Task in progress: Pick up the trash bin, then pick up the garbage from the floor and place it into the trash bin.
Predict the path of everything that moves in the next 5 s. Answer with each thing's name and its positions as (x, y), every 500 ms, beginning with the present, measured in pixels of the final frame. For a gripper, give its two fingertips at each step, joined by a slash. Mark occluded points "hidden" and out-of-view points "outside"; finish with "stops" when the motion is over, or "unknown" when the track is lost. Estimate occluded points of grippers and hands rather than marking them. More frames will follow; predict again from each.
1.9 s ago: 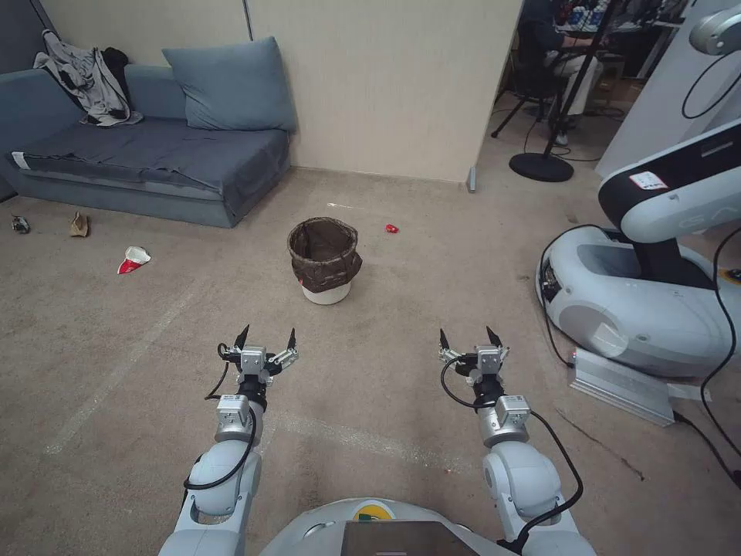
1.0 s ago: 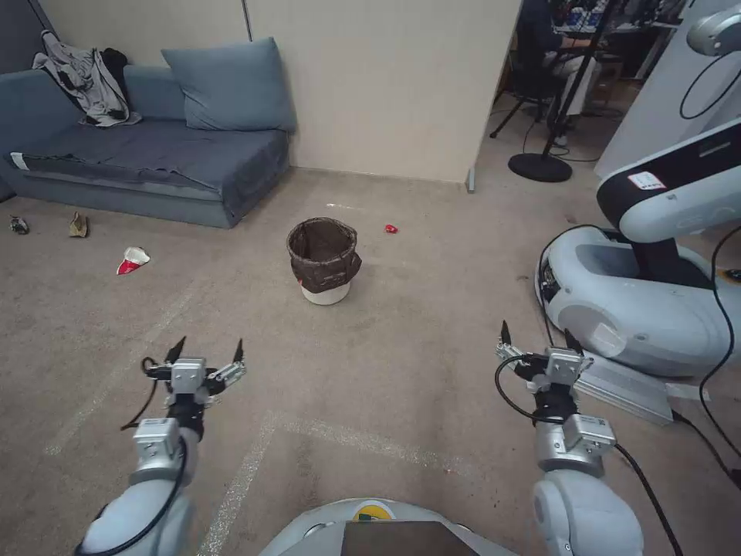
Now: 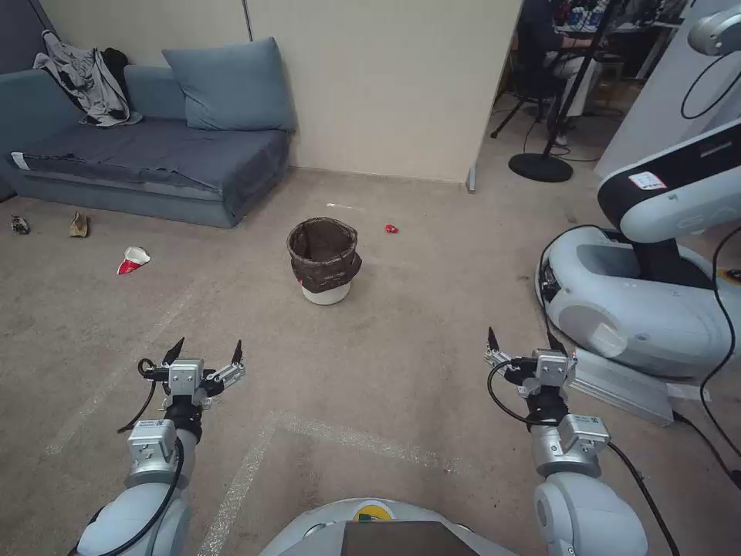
white trash bin with dark liner: (324, 259) (322, 264) (320, 274) (318, 285) (317, 296) (315, 312) (313, 332) (311, 353) (309, 367) stops
small crumpled red wrapper: (391, 228) (391, 232) (391, 238) (392, 245) (393, 252) (396, 262) (398, 273) (400, 285) (402, 292) stops
robot's left gripper: (184, 339)/(242, 339) (183, 336)/(241, 337) (181, 338)/(239, 338) (181, 338)/(239, 338) (182, 339)/(240, 339) (183, 339)/(241, 339) (184, 339)/(241, 339) (185, 339)/(242, 339) (185, 338)/(243, 339) (192, 332)/(246, 331) (205, 315)/(254, 316)

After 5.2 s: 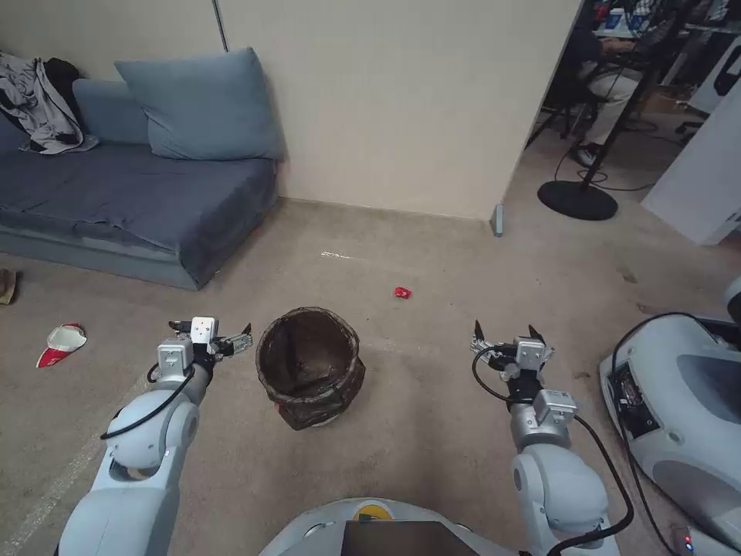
white trash bin with dark liner: (309, 367) (309, 367) (309, 367) (309, 368) (307, 371) (305, 373) (306, 375) (311, 370) (297, 346) (283, 323) (286, 320)
robot's left gripper: (203, 321)/(251, 321) (229, 314)/(271, 317) (247, 318)/(288, 324) (249, 343)/(289, 349) (250, 349)/(289, 354) (250, 353)/(288, 356) (264, 351)/(279, 353) (269, 344)/(273, 345) (252, 316)/(254, 316) (232, 298)/(234, 298) (235, 296)/(237, 295)
robot's right gripper: (530, 327)/(479, 322) (522, 333)/(474, 328) (523, 334)/(475, 329) (517, 336)/(470, 331) (517, 336)/(470, 332) (518, 337)/(470, 332) (519, 336)/(471, 332) (520, 334)/(471, 330) (527, 329)/(477, 324) (534, 327)/(483, 320) (539, 322)/(487, 315)

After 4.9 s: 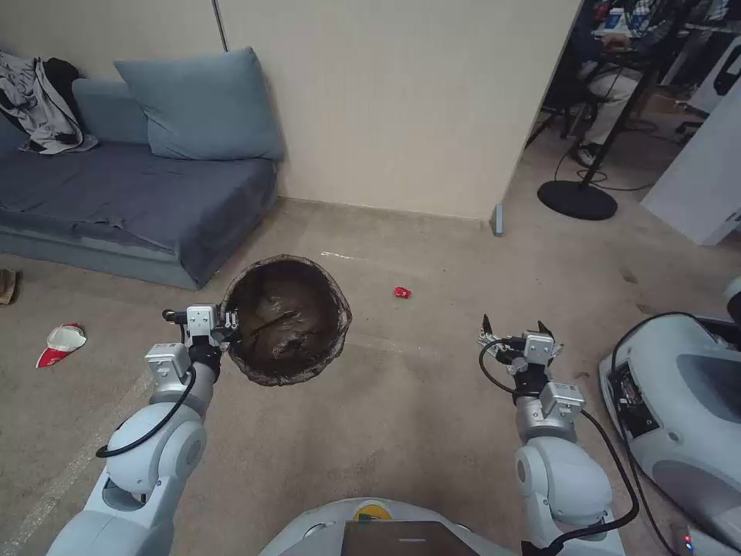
small crumpled red wrapper: (402, 292) (402, 295) (404, 306) (406, 317) (407, 329) (410, 341) (411, 353) (412, 362) stops
robot's right gripper: (538, 323)/(486, 316) (539, 322)/(487, 315) (539, 323)/(486, 316) (537, 323)/(485, 316) (537, 323)/(485, 316) (536, 324)/(485, 317) (534, 324)/(483, 318) (533, 323)/(482, 317) (511, 323)/(468, 323) (471, 328)/(434, 334) (445, 341)/(413, 347)

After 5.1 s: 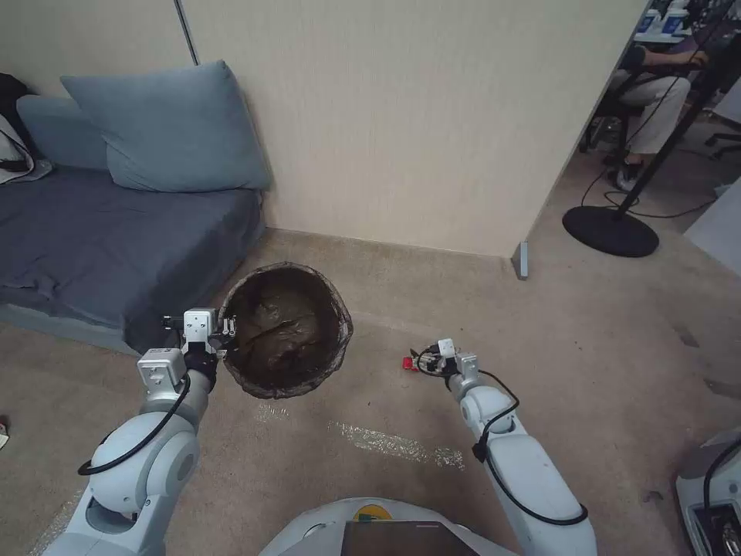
small crumpled red wrapper: (412, 364) (412, 364) (412, 364) (412, 364) (412, 364) (412, 364) (411, 364) (414, 353) (425, 328) (437, 302) (438, 278)
robot's right gripper: (442, 343)/(410, 349) (430, 356)/(400, 361) (427, 363)/(397, 366) (423, 366)/(394, 367) (423, 366)/(394, 367) (426, 363)/(396, 363) (423, 363)/(395, 362) (415, 363)/(402, 363) (412, 361)/(412, 361) (428, 302)/(428, 302) (443, 267)/(443, 267)

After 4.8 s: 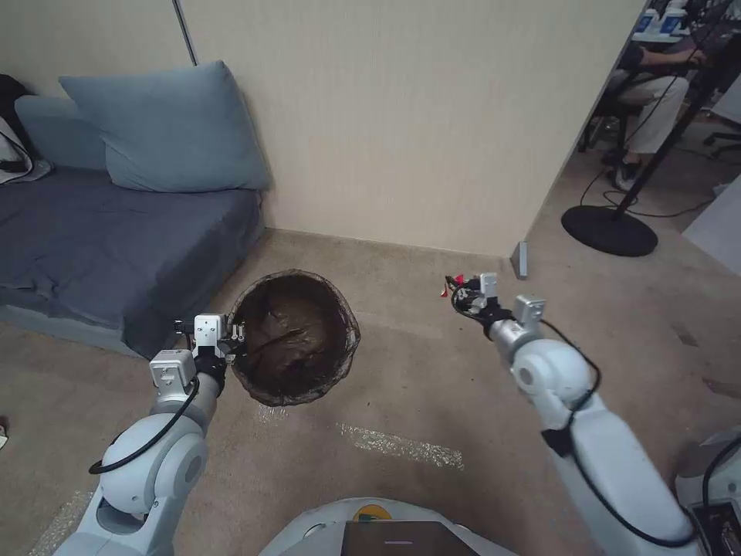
small crumpled red wrapper: (453, 285) (417, 268) (345, 273) (324, 292) (302, 311) (292, 332) (298, 358) stops
robot's right gripper: (448, 277)/(448, 277) (407, 260)/(407, 260) (340, 268)/(340, 268) (294, 285)/(294, 286) (288, 307)/(283, 311) (297, 301)/(272, 324) (307, 286)/(267, 322) (372, 226)/(329, 252) (471, 253)/(423, 263) (538, 297)/(478, 296) (551, 344)/(490, 338)

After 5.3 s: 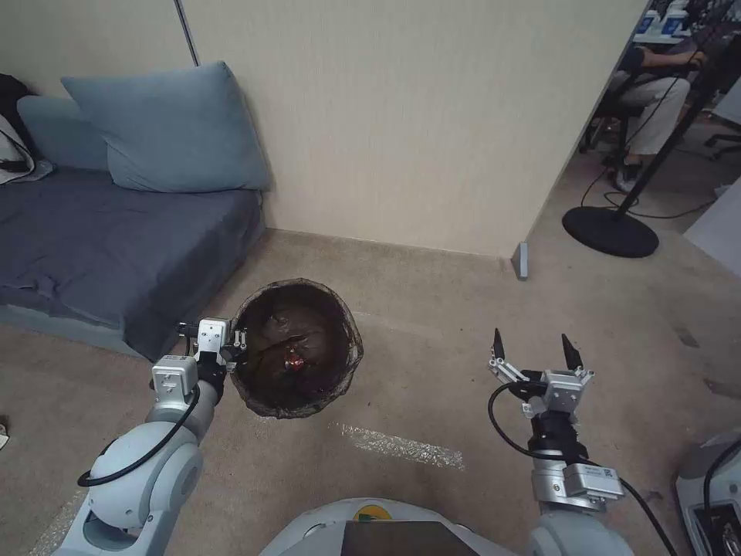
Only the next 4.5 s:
robot's right gripper: (561, 338)/(497, 332) (566, 328)/(502, 324) (563, 328)/(500, 325) (559, 331)/(497, 326) (551, 331)/(491, 326) (546, 330)/(487, 325) stops

